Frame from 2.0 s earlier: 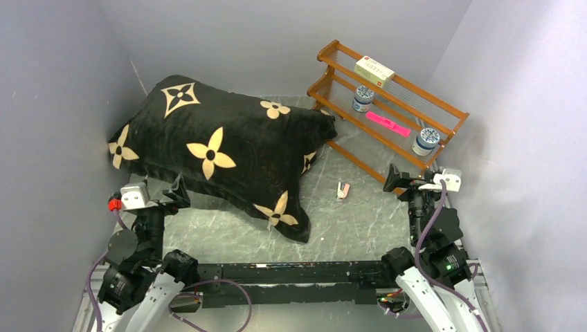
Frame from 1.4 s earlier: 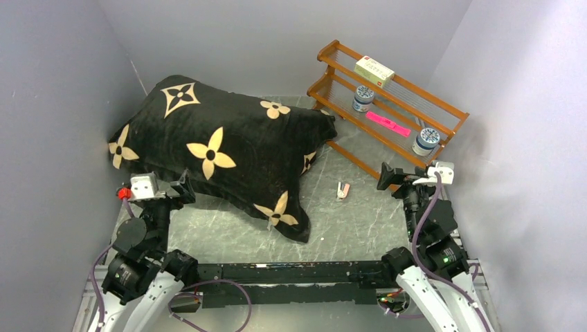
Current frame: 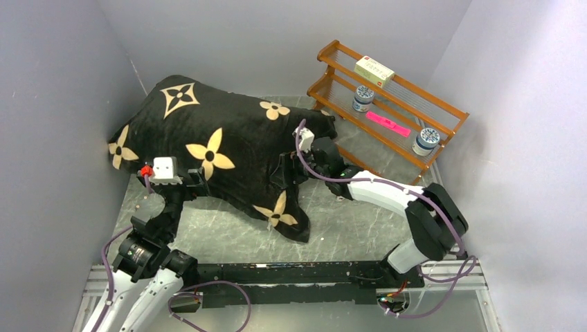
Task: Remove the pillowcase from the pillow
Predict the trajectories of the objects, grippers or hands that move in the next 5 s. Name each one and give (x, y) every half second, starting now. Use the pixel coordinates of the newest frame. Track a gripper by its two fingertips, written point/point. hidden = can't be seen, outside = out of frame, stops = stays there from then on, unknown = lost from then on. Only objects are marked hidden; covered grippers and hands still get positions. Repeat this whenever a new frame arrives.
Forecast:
pillow in black flower-patterned pillowcase: (223, 149) (223, 152) (226, 162) (226, 173) (227, 175) (228, 175) (233, 177) (245, 181) stops
robot's left gripper: (171, 167)/(203, 167) (170, 167)/(201, 166) (168, 167)/(200, 166) (168, 167)/(200, 165) (173, 169)/(204, 166) (174, 170)/(205, 167) (176, 170)/(206, 167) (188, 161)/(216, 156) (209, 148)/(235, 144) (206, 172)/(228, 164) (205, 175)/(226, 165)
robot's right gripper: (269, 179)/(286, 171) (277, 178)/(277, 178) (280, 197)/(280, 197) (267, 227)/(269, 222) (269, 170)/(283, 154) (283, 159)/(290, 155) (299, 169)/(299, 169) (303, 173)/(315, 167) (296, 142)/(314, 141) (275, 157)/(291, 156) (262, 165)/(266, 164)

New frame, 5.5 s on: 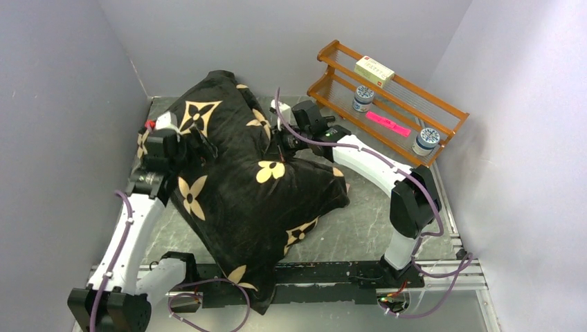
pillow in black flower-patterned pillowcase: (241, 183) (238, 185) (235, 187) (231, 190) (231, 189) (245, 182) (276, 132) (279, 144) (263, 154) (242, 167) (238, 173)
robot's left gripper: (192, 161)/(216, 149) (189, 119)/(216, 109) (202, 114)/(228, 106) (202, 119)/(230, 115) (219, 121)/(219, 121) (227, 101)/(227, 101) (242, 63)/(242, 63) (237, 92)/(237, 92) (207, 119)/(207, 119) (191, 145)/(191, 145) (190, 150)/(190, 150)
robot's right gripper: (263, 159)/(264, 159) (259, 163)/(259, 162) (252, 166)/(252, 166) (242, 172)/(243, 171) (243, 170)/(244, 169) (259, 157)/(260, 157) (288, 117)/(288, 117) (286, 126)/(287, 125) (252, 163)/(254, 160) (250, 178)/(262, 150) (265, 172)/(282, 160)

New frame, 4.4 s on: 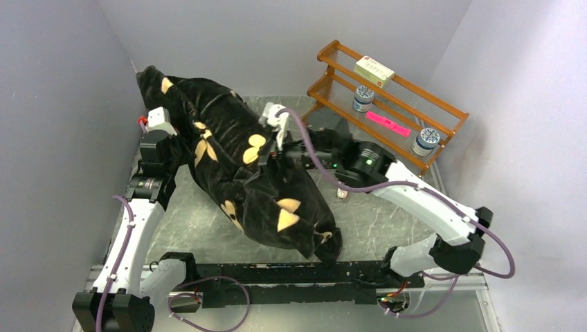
pillow in black flower-patterned pillowcase: (242, 166) (239, 173) (237, 174) (238, 168) (245, 152) (244, 162) (236, 183) (229, 200) (223, 204) (223, 204) (235, 187)
robot's left gripper: (192, 144)/(192, 144) (190, 150)/(190, 150) (189, 156)/(189, 156) (194, 143)/(194, 143) (209, 112)/(209, 112) (198, 146)/(207, 142) (158, 144)/(183, 133) (183, 164)/(207, 156) (177, 169)/(202, 162) (176, 175)/(201, 169) (176, 171)/(203, 167)
robot's right gripper: (246, 182)/(258, 154) (267, 169)/(284, 156) (255, 178)/(255, 178) (253, 158)/(254, 157) (261, 128)/(261, 128) (255, 158)/(255, 158) (239, 176)/(240, 175) (246, 176)/(255, 161) (263, 170)/(278, 162) (250, 184)/(250, 184) (266, 152)/(266, 152)

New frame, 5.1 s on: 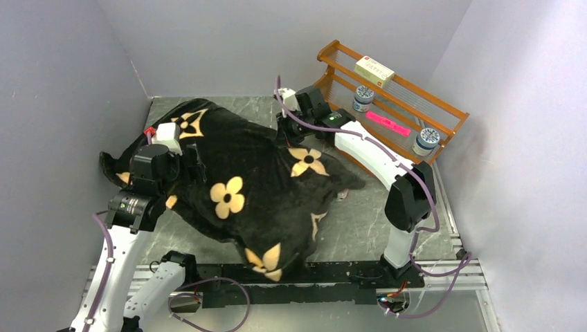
pillow in black flower-patterned pillowcase: (238, 182) (240, 182) (240, 182) (240, 182) (237, 182) (235, 182) (248, 174) (261, 154) (253, 171) (240, 194) (234, 198)
robot's left gripper: (177, 169)/(203, 166) (178, 160)/(206, 158) (174, 126)/(204, 122) (177, 113)/(204, 108) (188, 125)/(212, 121) (204, 129)/(205, 129) (195, 139)/(196, 139) (207, 164)/(208, 164) (230, 183)/(230, 183) (225, 189)/(232, 191) (201, 149)/(226, 151)
robot's right gripper: (276, 143)/(276, 142) (283, 140)/(297, 133) (310, 152)/(335, 149) (320, 182)/(339, 189) (295, 199)/(313, 208) (298, 198)/(298, 198) (313, 155)/(313, 155) (308, 105)/(309, 105) (289, 93)/(289, 92) (258, 106)/(265, 102) (264, 125)/(284, 114)

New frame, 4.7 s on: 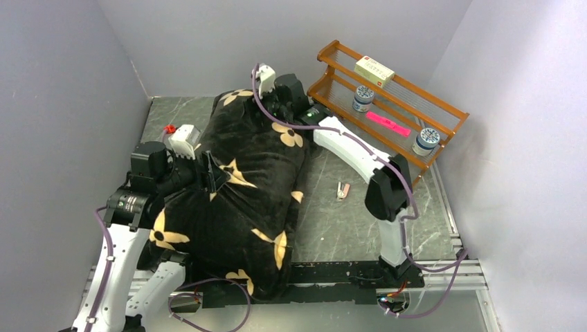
pillow in black flower-patterned pillowcase: (234, 198) (234, 198) (234, 198) (236, 198) (233, 189) (223, 147) (224, 148) (224, 158) (222, 160) (221, 158) (229, 159)
robot's left gripper: (213, 172)/(230, 176) (197, 127)/(225, 127) (203, 133)/(224, 128) (220, 149)/(232, 147) (219, 142)/(219, 142) (204, 120)/(204, 120) (208, 133)/(209, 133) (203, 139)/(204, 139) (206, 139)/(207, 139) (212, 130)/(213, 130) (219, 129)/(219, 129)
robot's right gripper: (242, 118)/(258, 107) (287, 132)/(309, 128) (287, 156)/(305, 161) (269, 169)/(278, 172) (265, 162)/(265, 162) (255, 121)/(256, 121) (252, 109)/(266, 105) (290, 143)/(310, 136) (294, 189)/(311, 186) (289, 171)/(290, 171) (308, 162)/(308, 162)

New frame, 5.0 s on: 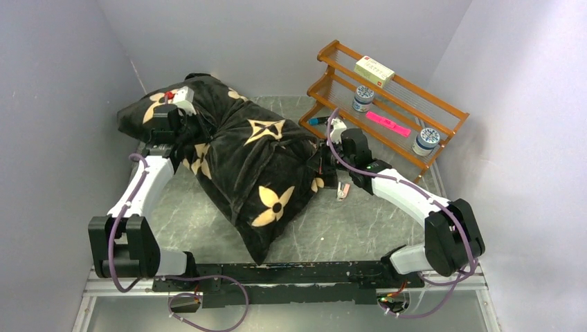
robot's left gripper: (218, 130)/(219, 129) (204, 143)/(222, 142) (211, 126)/(237, 132) (253, 143)/(277, 156) (261, 149)/(286, 167) (246, 140)/(271, 155) (244, 134)/(254, 138) (247, 140)/(248, 140) stops
robot's right gripper: (308, 162)/(308, 162) (310, 166)/(321, 163) (324, 155)/(347, 151) (323, 161)/(345, 157) (316, 168)/(338, 163) (301, 174)/(322, 167) (284, 159)/(308, 152) (263, 149)/(289, 143) (281, 155)/(281, 154) (296, 164)/(296, 164) (302, 169)/(304, 168)

